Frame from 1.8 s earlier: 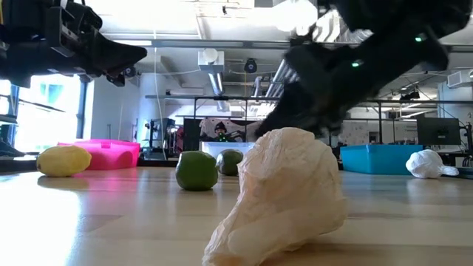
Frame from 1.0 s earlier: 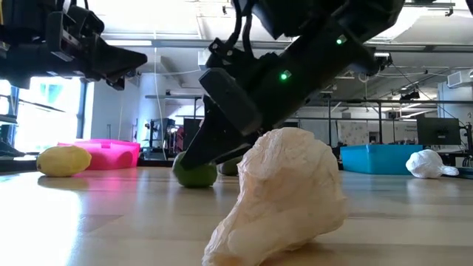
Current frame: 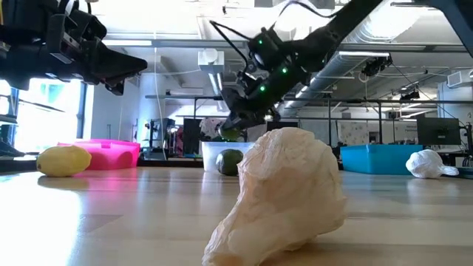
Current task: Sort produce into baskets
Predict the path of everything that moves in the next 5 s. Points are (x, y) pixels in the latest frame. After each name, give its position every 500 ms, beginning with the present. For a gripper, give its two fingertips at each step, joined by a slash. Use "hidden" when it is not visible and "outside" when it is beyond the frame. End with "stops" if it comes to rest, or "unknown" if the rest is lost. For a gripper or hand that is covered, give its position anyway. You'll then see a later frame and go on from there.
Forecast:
bright green lime: (230, 132) (236, 141) hidden hidden hidden hidden hidden hidden hidden hidden hidden
robot's left gripper: (147, 64)/(147, 64) (146, 72)/(146, 72) (146, 74)/(146, 74) (147, 80)/(147, 80) (116, 86)/(116, 86) (90, 95)/(90, 95) (79, 105)/(78, 105) (68, 137)/(66, 142) (74, 149)/(71, 157) (77, 150)/(75, 152) (95, 124)/(94, 125)
robot's right gripper: (226, 128)/(233, 130) (231, 139)/(239, 141) (231, 144)/(241, 147) (229, 135)/(235, 136) (215, 123)/(215, 123) (206, 113)/(206, 113) (223, 123)/(223, 123) (228, 122)/(228, 122) stops

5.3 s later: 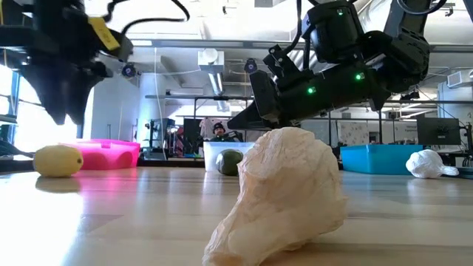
yellow lemon: (58, 161) (50, 160) (56, 153) (83, 138) (111, 123) (106, 129) (102, 135) (98, 143) hidden hidden hidden
robot's left gripper: (77, 123)/(64, 124) (71, 138)/(53, 144) (59, 162)/(46, 168) (88, 146)/(80, 148) (122, 123)/(123, 125) (116, 113)/(122, 116) (110, 127)/(115, 130) (101, 140)/(107, 146) (106, 127)/(114, 134) (149, 106)/(151, 105) (161, 51)/(161, 51)
robot's right gripper: (229, 126)/(229, 126) (229, 126)/(229, 126) (229, 127)/(229, 127) (230, 127)/(230, 127) (231, 131)/(231, 131) (231, 132)/(231, 132) (232, 134)/(232, 134) (232, 134)/(232, 134) (232, 135)/(232, 135) (236, 132)/(236, 132) (248, 105)/(248, 105)

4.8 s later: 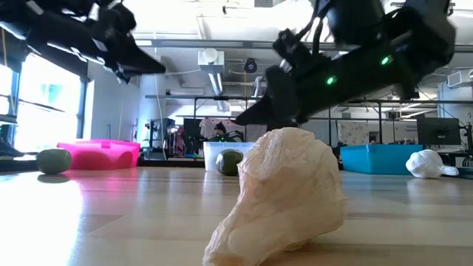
white garlic bulb: hidden hidden hidden hidden hidden hidden (343, 112) (346, 114) (372, 137) hidden hidden
robot's left gripper: (166, 71)/(166, 70) (145, 47)/(145, 47) (142, 44)/(142, 44) (142, 45)/(142, 44) (145, 55)/(145, 55) (148, 63)/(148, 63) (154, 46)/(154, 46) (155, 48)/(155, 48) (157, 51)/(157, 51) (156, 52)/(156, 52) (154, 63)/(154, 63)
robot's right gripper: (238, 121)/(238, 121) (300, 78)/(300, 78) outside outside outside outside (411, 110)/(407, 111) (331, 114)/(333, 112) (373, 137)/(375, 136) (376, 154)/(384, 150) (346, 120)/(355, 118)

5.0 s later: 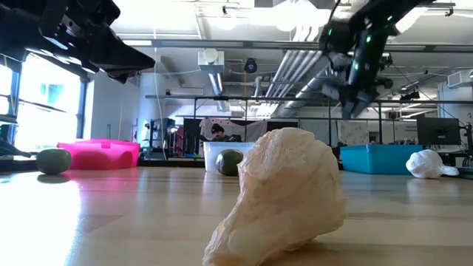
dark green lime: (231, 163) (231, 163) (231, 163) (231, 163) (231, 163) (229, 163) (226, 163) (223, 163) (229, 154) (235, 145) (239, 142)
robot's right gripper: (346, 120)/(355, 118) (305, 102)/(306, 102) (277, 126)/(277, 127) (235, 135)/(251, 134) (230, 130)/(251, 133) (224, 142)/(246, 144) (216, 153)/(238, 156) (221, 158)/(231, 159) (214, 103)/(223, 107) (233, 128)/(241, 131) (235, 134)/(247, 136)

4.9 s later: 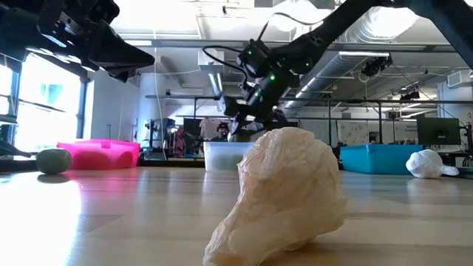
dark green lime: (239, 138) (236, 156) hidden hidden hidden hidden hidden hidden hidden hidden hidden
robot's left gripper: (153, 60)/(153, 60) (153, 60)/(153, 60) (153, 60)/(153, 60) (152, 64)/(152, 64) (153, 64)/(153, 64) (153, 64)/(153, 64) (151, 70)/(151, 70) (150, 71)/(150, 71) (150, 71)/(150, 71) (152, 67)/(152, 67) (152, 66)/(152, 66)
robot's right gripper: (234, 133)/(245, 135) (232, 140)/(242, 142) (229, 146)/(244, 148) (224, 130)/(228, 130) (221, 148)/(221, 148) (213, 145)/(213, 145) (228, 151)/(228, 151) (297, 146)/(297, 146) (375, 138)/(375, 138) (419, 153)/(420, 153) (420, 149)/(430, 140)

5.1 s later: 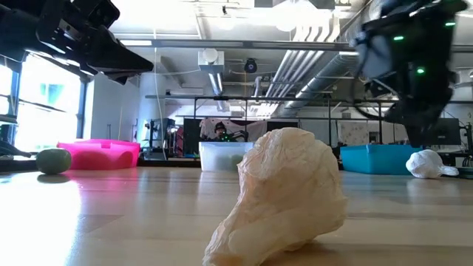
white garlic bulb: (429, 165) (430, 165) (431, 165) (421, 156) (361, 111) (365, 118) (371, 137) (372, 140) hidden hidden hidden
robot's left gripper: (152, 66)/(152, 66) (152, 67)/(152, 67) (152, 67)/(152, 67) (152, 67)/(152, 67) (152, 67)/(152, 67) (152, 67)/(152, 67) (154, 67)/(154, 67) (154, 67)/(154, 67) (153, 68)/(153, 68) (144, 73)/(144, 73) (81, 29)/(80, 29)
robot's right gripper: (417, 145)/(425, 134) (419, 150)/(417, 139) (444, 165)/(437, 154) (440, 159)/(439, 157) (369, 111)/(371, 109) (368, 122)/(372, 121) (372, 138)/(377, 137) (369, 139)/(380, 137) (370, 139)/(381, 137) (315, 110)/(315, 110) (302, 84)/(302, 84)

